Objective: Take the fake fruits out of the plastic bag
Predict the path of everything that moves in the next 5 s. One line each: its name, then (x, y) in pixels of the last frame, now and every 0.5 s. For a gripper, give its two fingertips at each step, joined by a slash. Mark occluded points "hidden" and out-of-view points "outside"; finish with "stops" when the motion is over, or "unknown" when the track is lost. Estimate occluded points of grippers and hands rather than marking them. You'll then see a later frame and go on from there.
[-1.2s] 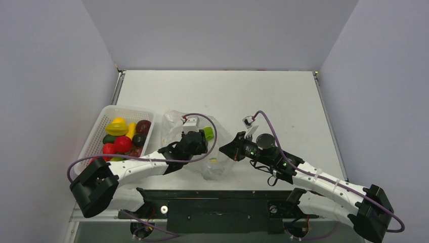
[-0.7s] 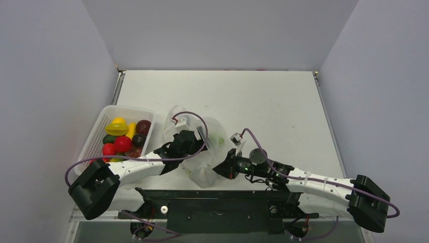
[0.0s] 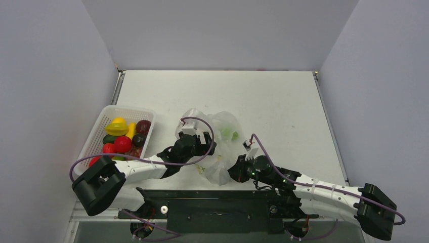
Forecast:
green fake starfruit: (229, 134) (230, 132) hidden (212, 153) (211, 160) (213, 164) (218, 160) (221, 153) (209, 141) (192, 133) hidden
clear plastic bag with citrus print: (211, 145) (207, 142) (203, 145) (204, 149) (205, 151) (204, 150) (207, 148) (211, 149) (222, 146) (239, 137) (246, 135)
robot's left gripper: (199, 142)/(216, 143) (197, 145)/(213, 146) (192, 147)/(209, 146) (190, 153)/(207, 151) (192, 153)/(208, 151) (201, 156)/(218, 162) (211, 160)/(225, 166) (216, 154)/(223, 157) (206, 141)/(213, 145) (162, 123)/(171, 124) (118, 138)/(127, 134)
robot's right gripper: (225, 172)/(227, 172) (227, 144)/(244, 141) (220, 137)/(231, 133) (205, 134)/(206, 133) (222, 144)/(223, 144) (221, 141)/(222, 141) (225, 141)/(226, 141) (227, 141)/(228, 141) (238, 137)/(239, 137) (265, 132)/(266, 133) (267, 133)/(268, 134)

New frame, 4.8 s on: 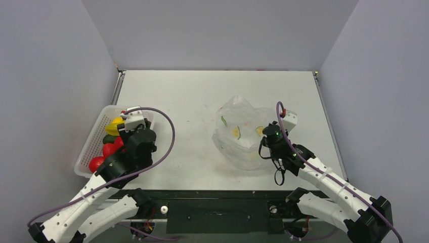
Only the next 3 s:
clear plastic bag with citrus print: (245, 135) (247, 136) (247, 136) (249, 136) (271, 131) (284, 131) (288, 133)
robot's left gripper: (130, 128)/(140, 126) (120, 140)/(128, 136) (113, 146)/(133, 133) (130, 135)/(149, 126) (179, 127)/(194, 132) (153, 104)/(172, 112) (98, 106)/(120, 112)
robot's right gripper: (266, 133)/(268, 133) (268, 134)/(270, 134) (268, 134)/(269, 134) (271, 133)/(272, 134) (295, 127)/(307, 135) (308, 118)/(328, 128) (352, 137)/(375, 150)

